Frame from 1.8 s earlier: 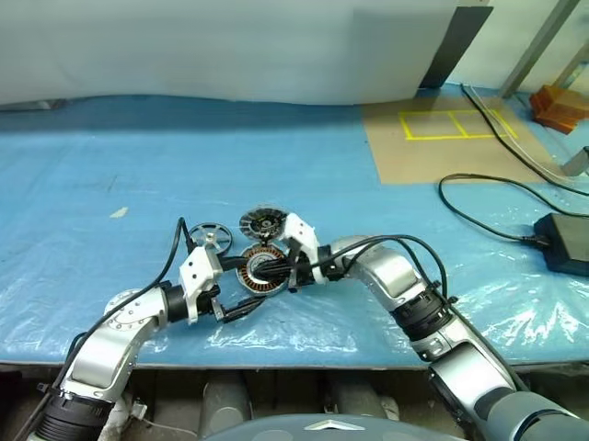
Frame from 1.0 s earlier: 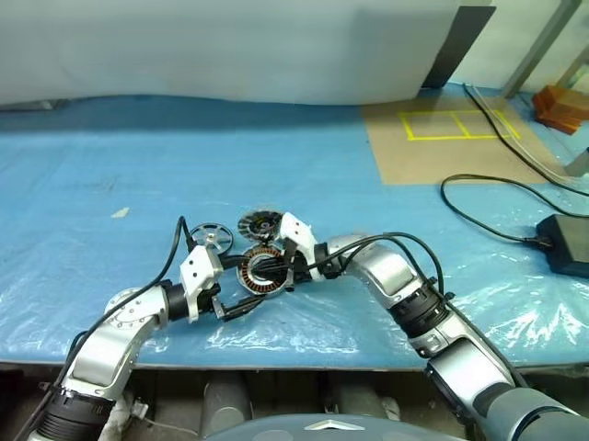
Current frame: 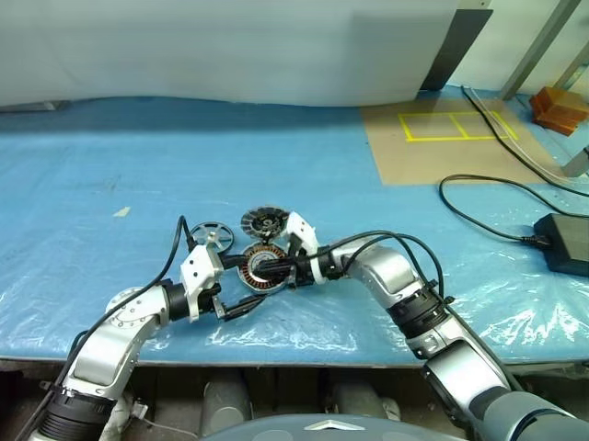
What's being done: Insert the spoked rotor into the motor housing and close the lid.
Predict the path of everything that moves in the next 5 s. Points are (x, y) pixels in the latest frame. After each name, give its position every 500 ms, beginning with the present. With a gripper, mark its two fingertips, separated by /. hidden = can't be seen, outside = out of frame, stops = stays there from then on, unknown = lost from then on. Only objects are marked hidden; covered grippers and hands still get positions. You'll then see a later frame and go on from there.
left gripper: (251, 257)/(268, 295) (251, 257)/(268, 295) (245, 258)/(262, 296) (238, 260)/(256, 296) (234, 260)/(251, 296) (236, 261)/(254, 296) (238, 262)/(256, 297) stops
right gripper: (253, 267)/(252, 273) (250, 247)/(249, 251) (253, 247)/(252, 251) (255, 246)/(256, 251) (254, 243)/(255, 247) (255, 254)/(257, 258) (256, 264)/(258, 269) (245, 260)/(247, 263) (242, 255)/(243, 258) (255, 255)/(257, 259) (259, 255)/(260, 260)

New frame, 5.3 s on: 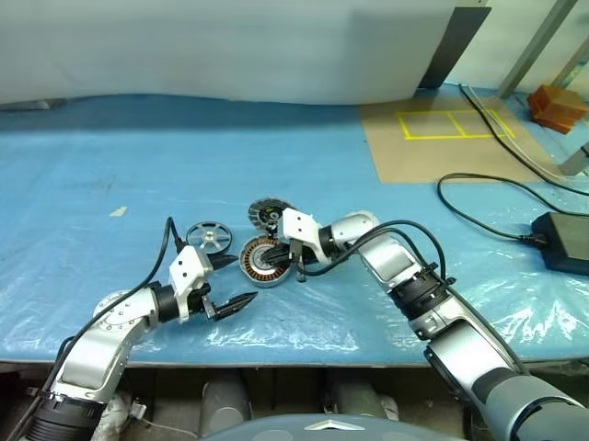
silver spoked rotor: (210, 240) (213, 239) (214, 238) (217, 237) (220, 236) (221, 236) (219, 232) (220, 237) (232, 252) (268, 249) (275, 255)
motor housing with copper coils: (266, 262) (269, 261) (270, 260) (273, 260) stops
round grey motor lid: (273, 216) (280, 213) (281, 213) (284, 214) (288, 214) (289, 214) (292, 214) (291, 214) (287, 214) stops
left gripper: (239, 257)/(259, 292) (215, 228)/(235, 263) (188, 192)/(208, 228) (204, 197)/(210, 233) (224, 216)/(223, 252) (229, 220)/(228, 251) (222, 221)/(221, 239) (222, 225)/(220, 243) (233, 239)/(230, 258) (267, 235)/(264, 258) (277, 244)/(280, 266)
right gripper: (260, 255)/(261, 260) (275, 252)/(275, 256) (290, 247)/(289, 251) (302, 251)/(301, 255) (314, 259)/(313, 262) (316, 258)/(315, 262) (318, 262)/(317, 265) (319, 260)/(318, 263) (326, 251)/(325, 254) (333, 248)/(332, 252) (334, 253)/(333, 256)

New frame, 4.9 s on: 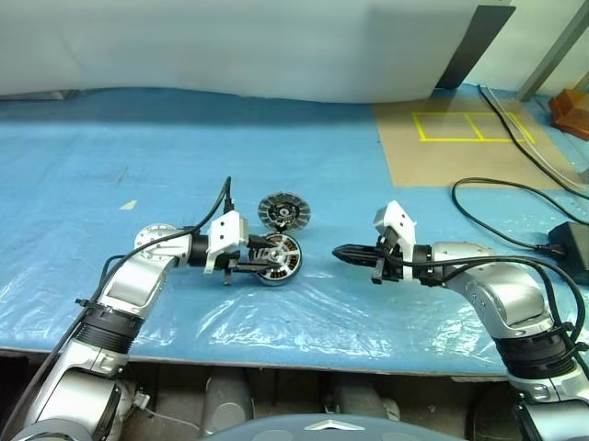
left gripper: (278, 244)/(281, 265) (272, 244)/(274, 264) (266, 244)/(267, 263) (264, 241)/(267, 260) (269, 236)/(273, 257) (269, 234)/(273, 257) (270, 238)/(273, 262) (272, 241)/(275, 261) (271, 245)/(274, 258) (267, 242)/(270, 253) (257, 236)/(262, 245)
right gripper: (333, 250)/(332, 254) (335, 255)/(334, 259) (336, 259)/(335, 262) (336, 259)/(336, 262) (335, 258)/(334, 261) (334, 258)/(333, 261) (334, 257)/(333, 261) (334, 258)/(333, 261) (334, 258)/(333, 262) (334, 259)/(332, 263) (318, 255)/(316, 259)

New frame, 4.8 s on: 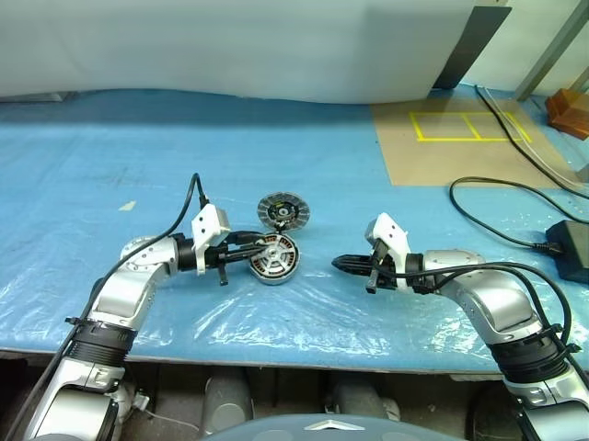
round grey motor lid: (283, 211) (283, 211) (283, 211) (282, 211) (282, 211) (281, 211) (283, 214) (276, 236) (277, 251) stops
left gripper: (265, 236)/(269, 246) (246, 236)/(251, 244) (227, 236)/(234, 243) (235, 233)/(241, 241) (237, 229)/(243, 237) (237, 224)/(243, 231) (238, 223)/(244, 230) (232, 226)/(239, 233) (232, 236)/(238, 242) (240, 261)/(244, 270) (244, 272)/(248, 283)
right gripper: (333, 260)/(331, 264) (294, 248)/(293, 252) (256, 236)/(254, 240) (270, 239)/(268, 243) (310, 214)/(308, 217) (312, 182)/(305, 190) (269, 175)/(261, 188) (263, 225)/(259, 242) (261, 236)/(257, 254) (268, 231)/(265, 253) (271, 225)/(269, 259)

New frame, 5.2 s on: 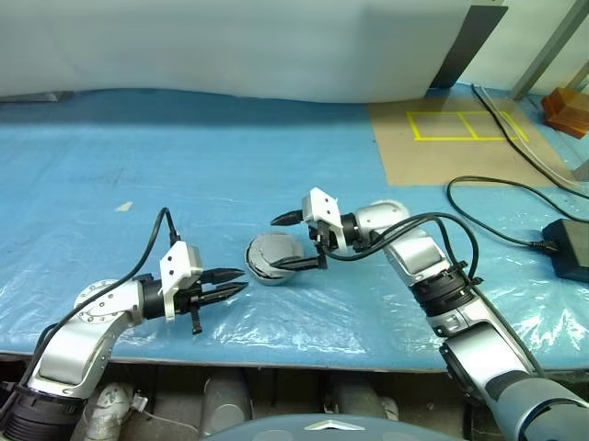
motor housing with copper coils: (271, 259) (271, 259) (268, 259) (263, 258) (262, 258) stops
round grey motor lid: (276, 255) (275, 254) (272, 255) (262, 252) (263, 253) (263, 254) (260, 253) (258, 253) (260, 255) (257, 253) (253, 251)
left gripper: (245, 272)/(248, 283) (245, 269)/(248, 281) (243, 267)/(247, 279) (218, 261)/(223, 270) (222, 259)/(227, 269) (227, 257)/(232, 266) (233, 253)/(239, 261) (233, 255)/(238, 262) (240, 260)/(243, 263) (235, 258)/(237, 261) (228, 255)/(230, 259)
right gripper: (271, 223)/(270, 265) (272, 233)/(270, 271) (268, 237)/(265, 267) (260, 232)/(253, 262) (260, 235)/(254, 265) (259, 235)/(254, 266) (255, 235)/(249, 266) (253, 236)/(246, 266) (255, 238)/(248, 267) (269, 218)/(259, 250) (286, 193)/(271, 228)

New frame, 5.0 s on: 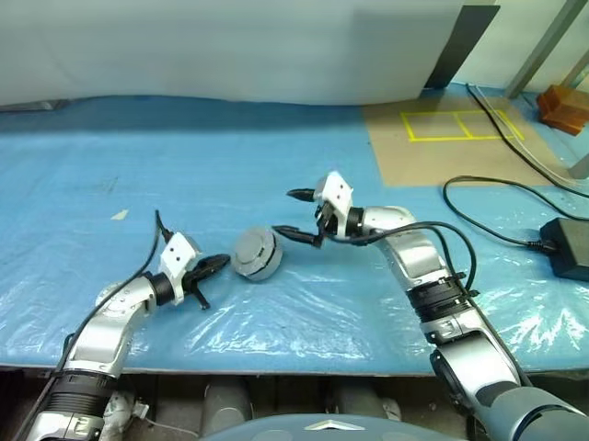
round grey motor lid: (253, 251) (267, 253) (269, 253) (269, 253) (266, 252) (261, 253) (259, 253) (254, 254) (253, 254) (257, 253) (260, 253)
left gripper: (228, 255)/(230, 259) (230, 262)/(232, 264) (229, 264)/(231, 267) (233, 265)/(235, 269) (236, 266)/(238, 269) (234, 264)/(236, 267) (235, 263)/(237, 266) (236, 260)/(238, 263) (238, 259)/(239, 263) (241, 259)/(243, 262) (244, 258)/(246, 261)
right gripper: (286, 193)/(271, 228) (296, 237)/(293, 245) (288, 237)/(287, 251) (272, 230)/(267, 262) (265, 231)/(258, 266) (259, 233)/(252, 264) (257, 234)/(251, 266) (252, 236)/(245, 267) (250, 236)/(244, 267) (253, 235)/(246, 269) (257, 235)/(248, 275)

